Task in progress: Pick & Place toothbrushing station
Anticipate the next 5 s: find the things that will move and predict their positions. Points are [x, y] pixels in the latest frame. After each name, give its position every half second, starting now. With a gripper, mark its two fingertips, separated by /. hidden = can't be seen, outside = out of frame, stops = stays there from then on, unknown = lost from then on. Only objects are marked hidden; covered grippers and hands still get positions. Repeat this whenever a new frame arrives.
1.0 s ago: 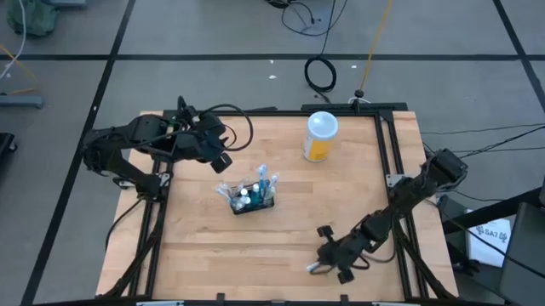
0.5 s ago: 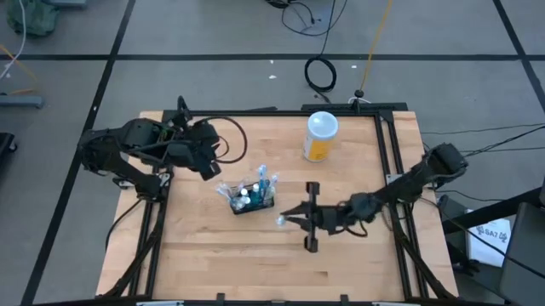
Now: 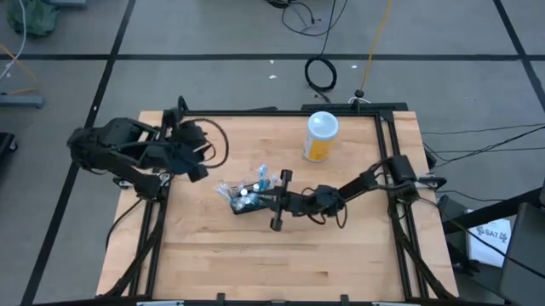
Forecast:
white and light blue toothbrush: [251, 197] [251, 191] [251, 185] [253, 185] [256, 189] stops
robot's right gripper: [254, 195]/[254, 194] [254, 187]/[254, 186] [252, 183]/[253, 183] [256, 184]/[256, 183] [256, 186]/[258, 184] [258, 192]/[263, 184] [256, 175]/[260, 165] [249, 169]/[252, 163] [248, 175]/[249, 169] [254, 181]/[255, 176] [266, 172]/[267, 166]

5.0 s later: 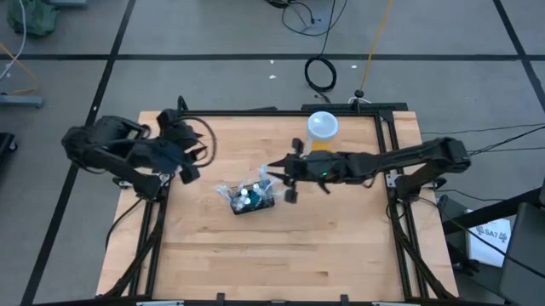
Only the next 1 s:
robot's left gripper: [206, 136]/[210, 146] [187, 143]/[191, 154] [209, 218]/[203, 229]
robot's right gripper: [266, 172]/[267, 166] [309, 178]/[309, 173] [336, 179]/[335, 173]

